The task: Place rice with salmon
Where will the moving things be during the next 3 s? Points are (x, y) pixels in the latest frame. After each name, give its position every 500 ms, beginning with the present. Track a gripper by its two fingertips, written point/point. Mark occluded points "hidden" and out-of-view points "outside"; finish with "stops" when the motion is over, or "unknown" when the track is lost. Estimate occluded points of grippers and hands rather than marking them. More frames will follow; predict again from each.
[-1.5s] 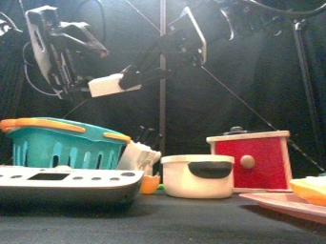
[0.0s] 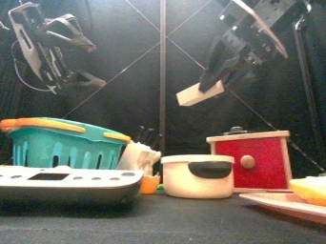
white rectangular rice block: (200, 93) (224, 120) (263, 146) (286, 166) (293, 181) (293, 184) (293, 190)
right gripper: (202, 90)/(213, 88) (229, 116)/(238, 113) (272, 140)/(276, 135) (297, 162)/(298, 156) (310, 178)/(309, 172) (314, 183)/(308, 177) (310, 180)/(299, 176)

